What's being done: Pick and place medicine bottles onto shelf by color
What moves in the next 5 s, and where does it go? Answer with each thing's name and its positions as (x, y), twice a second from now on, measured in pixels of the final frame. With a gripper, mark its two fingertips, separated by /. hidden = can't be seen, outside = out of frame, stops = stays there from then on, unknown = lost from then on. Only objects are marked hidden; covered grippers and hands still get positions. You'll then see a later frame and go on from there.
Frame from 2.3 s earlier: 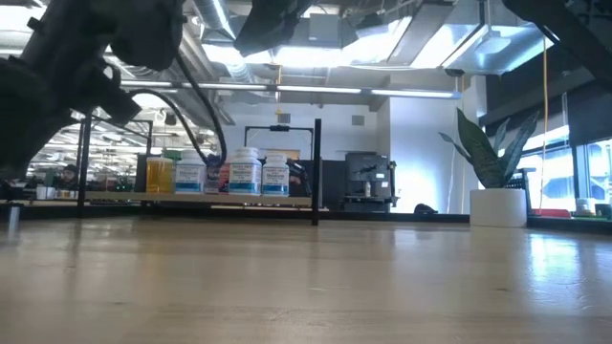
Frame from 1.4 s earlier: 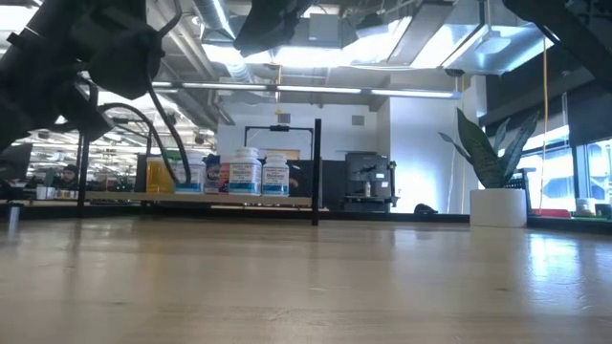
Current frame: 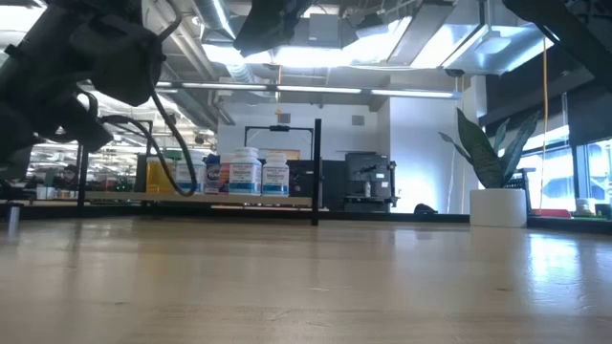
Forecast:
robot's left gripper: outside outside outside (34, 143)/(24, 144) (42, 109)/(37, 104) (17, 89)/(7, 79) outside outside outside outside outside
robot's right gripper: (234, 47)/(241, 56) (235, 48)/(242, 57) (239, 51)/(245, 60) outside/(273, 18) outside/(310, 3) outside outside outside stops

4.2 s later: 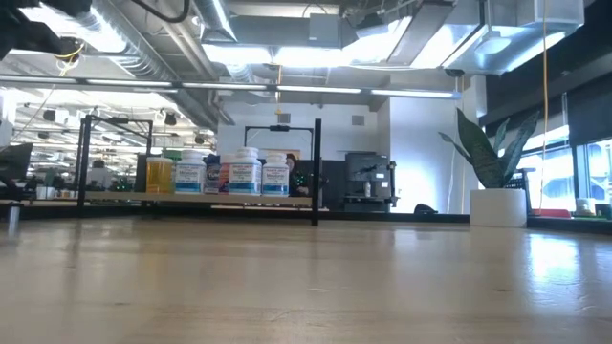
robot's left gripper: outside outside outside outside (3, 112)/outside outside outside outside outside outside outside

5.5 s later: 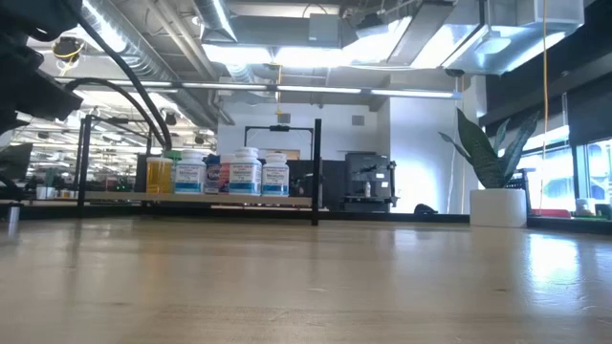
small white medicine bottle: hidden hidden hidden (65, 118) (80, 117) (106, 114) (121, 121) (129, 136) (123, 141) (122, 143) (125, 148)
robot's left gripper: outside outside outside (22, 130)/(9, 126) (83, 96)/(92, 93) (116, 102)/(131, 100) (113, 109)/(132, 110) (122, 126)/(141, 128) (114, 133)/(133, 135) (116, 134)/(135, 135) (118, 141)/(137, 143)
robot's right gripper: outside outside outside outside outside outside outside outside outside outside outside/(320, 3)

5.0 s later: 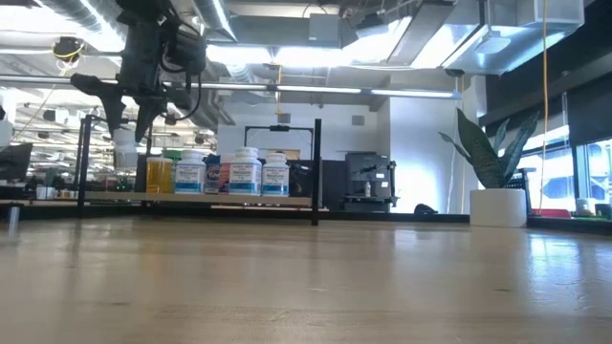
small white medicine bottle: (125, 148) (128, 152) (129, 153) (130, 153) (136, 155) (135, 160) (135, 166) (134, 171) (131, 171) stops
robot's left gripper: (118, 140)/(137, 142) (121, 144)/(140, 146) (122, 144)/(140, 145) (121, 143)/(141, 146) (130, 143)/(149, 146) (124, 147)/(144, 150) (125, 160)/(143, 161) (127, 161)/(145, 162) (120, 159)/(139, 161) stops

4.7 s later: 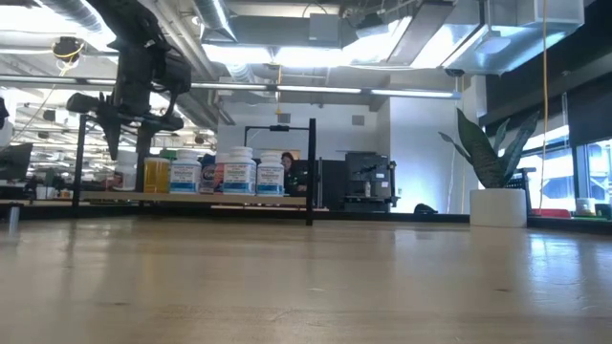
robot's left gripper: (118, 161)/(136, 163) (121, 160)/(140, 162) (125, 161)/(144, 162) (123, 160)/(141, 162) (123, 160)/(141, 162) (122, 160)/(140, 162) (122, 160)/(139, 162) (114, 160)/(142, 163) (114, 152)/(143, 154) (136, 133)/(165, 127) (184, 112)/(205, 97)

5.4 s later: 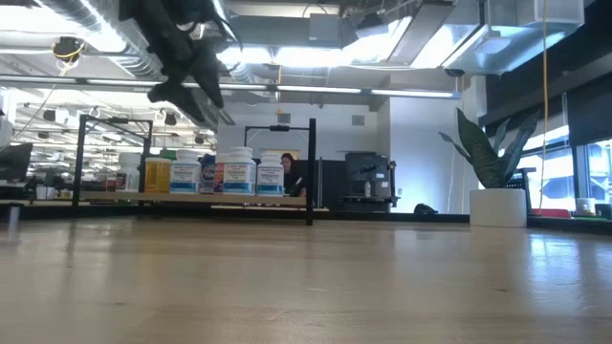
robot's left gripper: (205, 120)/(222, 106) (216, 119)/(224, 111) (214, 144)/(218, 143) (223, 156)/(224, 156) (226, 159)/(227, 160) (223, 166)/(223, 168) (213, 166)/(215, 168) (213, 167)/(215, 168) (213, 167)/(215, 168) (215, 167)/(216, 168) (220, 152)/(224, 154)

